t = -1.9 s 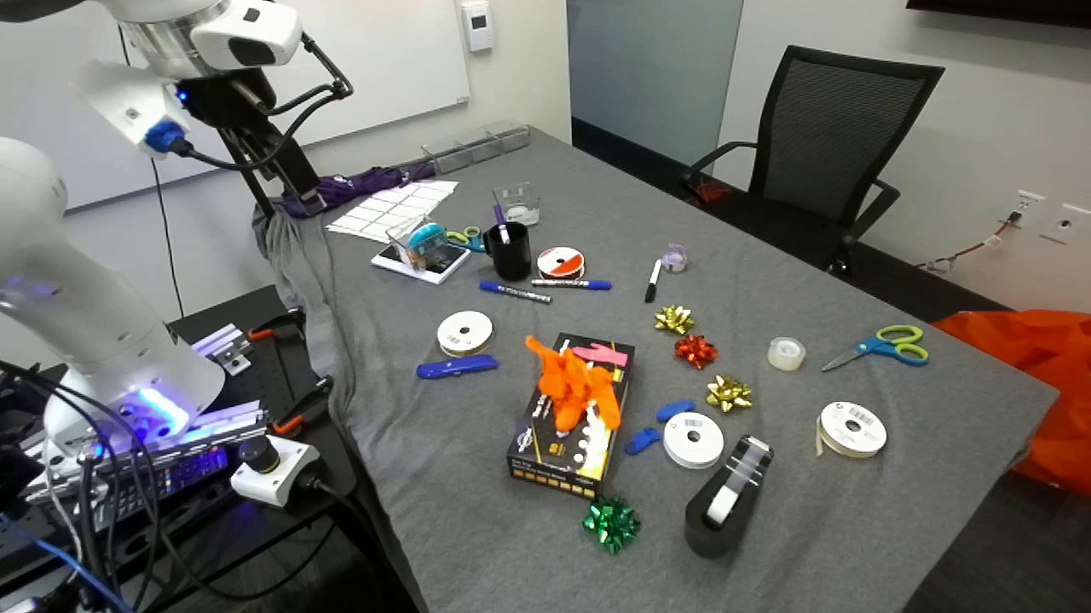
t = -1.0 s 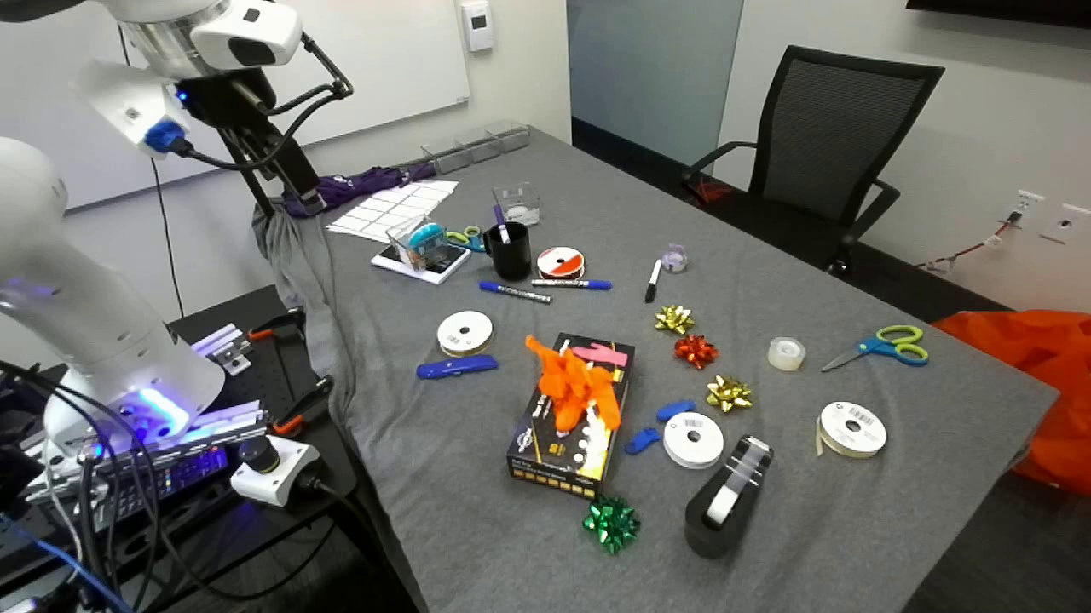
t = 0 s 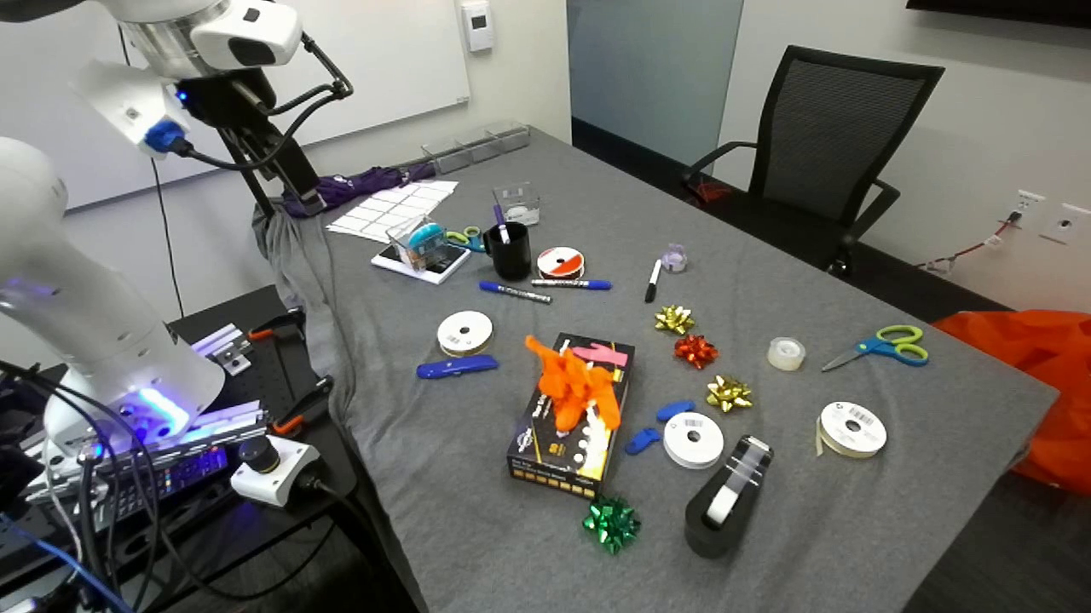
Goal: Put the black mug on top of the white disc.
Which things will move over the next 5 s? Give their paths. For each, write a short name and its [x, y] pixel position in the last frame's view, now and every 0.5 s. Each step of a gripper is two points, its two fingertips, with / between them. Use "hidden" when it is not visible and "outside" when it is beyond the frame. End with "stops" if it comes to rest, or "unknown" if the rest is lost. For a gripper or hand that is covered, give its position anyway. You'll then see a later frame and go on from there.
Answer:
gripper: [315, 207]/[275, 178] [315, 207]/[275, 178] [315, 207]/[275, 178] [315, 207]/[275, 178] [322, 190]/[287, 157] [360, 190]/[336, 154] [385, 196]/[370, 159] [385, 196]/[371, 158] [413, 188]/[408, 150] [456, 200]/[468, 161] [486, 250]/[509, 216]

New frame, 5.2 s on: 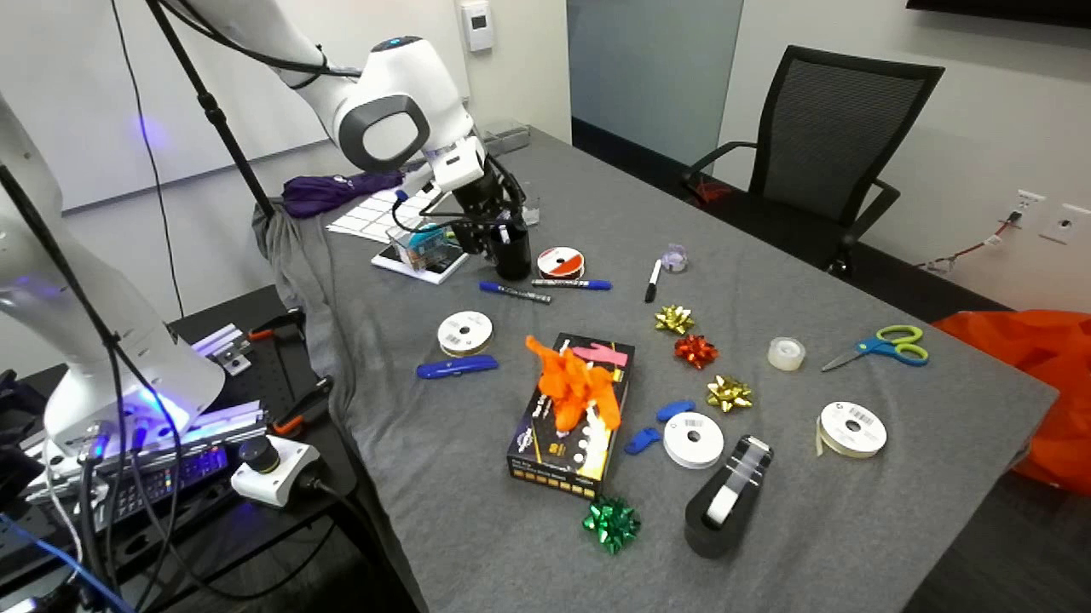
black mug: [508, 250] [508, 250] [508, 250] [508, 250] [508, 250] [508, 250] [508, 250] [508, 250] [507, 245] [495, 247] [478, 260]
gripper: [495, 261]/[521, 228] [484, 248]/[509, 220] [481, 248]/[507, 221] [489, 248]/[514, 222] [492, 249]/[516, 223] [481, 255]/[506, 231] [479, 261]/[502, 239] [489, 257]/[500, 247] [495, 252]/[497, 250] [483, 250]/[485, 249] [473, 263]/[475, 261]

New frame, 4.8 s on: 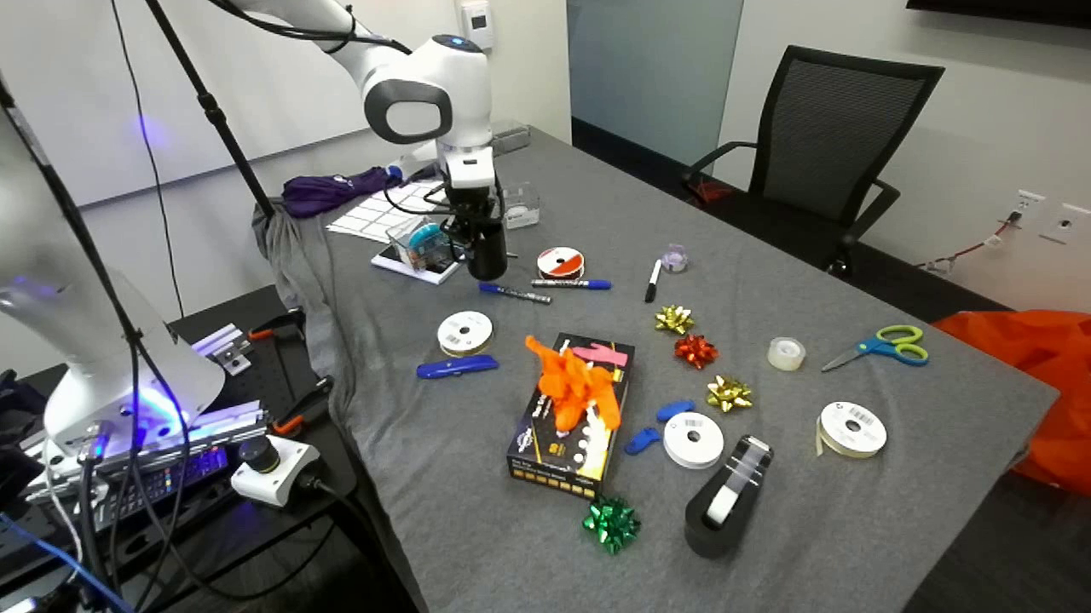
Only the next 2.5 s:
black mug: [482, 252] [471, 271] [459, 290] [449, 308] [455, 305] [465, 303]
gripper: [472, 255]/[474, 254] [477, 284]/[478, 282] [455, 317]/[456, 315] [444, 316]/[445, 314] [451, 313]/[451, 310] [462, 312]/[465, 301]

